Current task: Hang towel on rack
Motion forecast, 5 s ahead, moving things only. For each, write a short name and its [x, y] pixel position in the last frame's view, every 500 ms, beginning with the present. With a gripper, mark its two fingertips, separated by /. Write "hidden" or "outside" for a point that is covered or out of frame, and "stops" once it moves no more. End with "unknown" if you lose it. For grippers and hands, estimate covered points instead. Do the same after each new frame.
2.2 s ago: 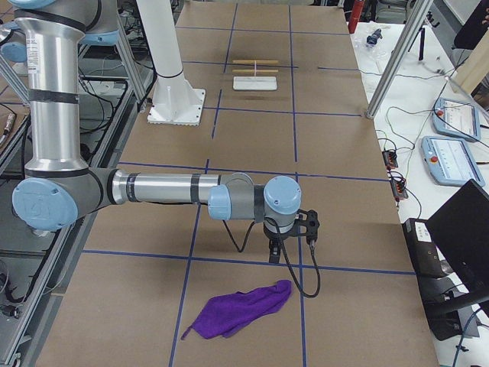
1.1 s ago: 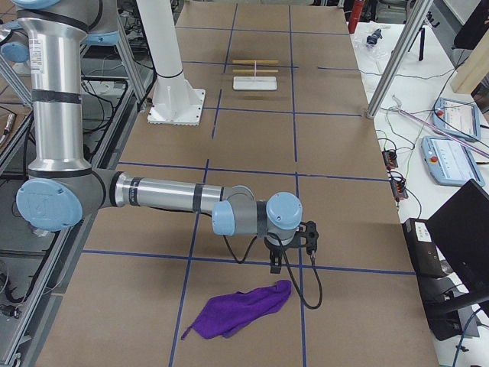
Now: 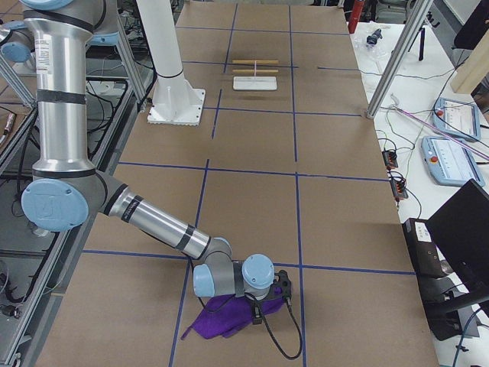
purple towel: [240, 310] [239, 309] [248, 300] [261, 286] [285, 253] [320, 197] [319, 137] [306, 104] [291, 82] [283, 70] [280, 66]
robot's left gripper: outside outside outside outside outside outside [303, 5]/[300, 11] [305, 22]/[306, 23] [291, 44]/[298, 40] [283, 52]/[294, 47] [281, 56]/[293, 50]
robot's right gripper: [252, 288]/[255, 316] [248, 292]/[251, 316] [254, 294]/[256, 305] [274, 282]/[275, 285] [302, 242]/[303, 245] [333, 183]/[335, 186] [330, 122]/[331, 124] [304, 83]/[305, 85] [291, 63]/[292, 65] [283, 55]/[284, 56] [281, 50]/[282, 52]

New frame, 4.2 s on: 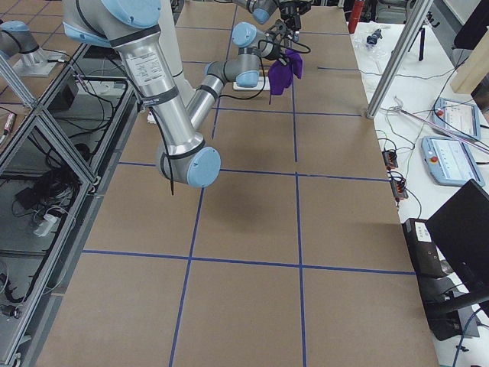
purple towel: [284, 72] [282, 68] [279, 64] [278, 63] [280, 70] [282, 78] [282, 76] [282, 68] [281, 60] [275, 56] [261, 59]
robot's left gripper: [287, 48]/[295, 44] [282, 55]/[293, 49] [281, 56]/[293, 51] [282, 58]/[291, 54] [286, 57]/[286, 57] [287, 56]/[287, 56] [287, 55]/[287, 55] [286, 52]/[286, 52] [288, 42]/[288, 42] [284, 36]/[284, 36] [269, 40]/[269, 40]
robot's right gripper: [287, 59]/[288, 60] [282, 52]/[283, 54] [280, 49]/[282, 51] [280, 48]/[281, 49] [279, 48]/[280, 50] [273, 45]/[279, 54] [262, 50]/[273, 67] [267, 81]/[275, 101] [278, 117]/[283, 138] [278, 153]/[283, 173] [268, 174]/[272, 195]

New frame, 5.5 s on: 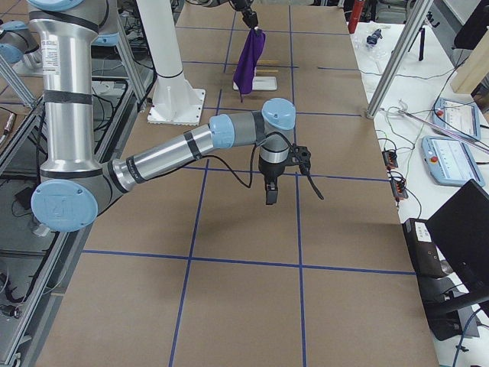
purple towel: [248, 62] [253, 63] [253, 64] [253, 66] [253, 69] [253, 76] stops
robot's left gripper: [259, 37]/[259, 37] [261, 37]/[261, 37] [261, 36]/[261, 36] [260, 38]/[261, 38] [262, 41]/[263, 42] [262, 34]/[265, 43] [278, 18]/[277, 29] [287, 1]/[283, 10] outside/[281, 1] outside/[277, 0] outside
robot's right gripper: [267, 181]/[269, 203] [275, 182]/[278, 204] [276, 181]/[280, 203] [277, 179]/[281, 202] [277, 178]/[282, 201] [277, 179]/[282, 201] [275, 182]/[279, 205] [270, 187]/[273, 210] [262, 198]/[262, 223] [259, 211]/[257, 238] [258, 218]/[256, 245]

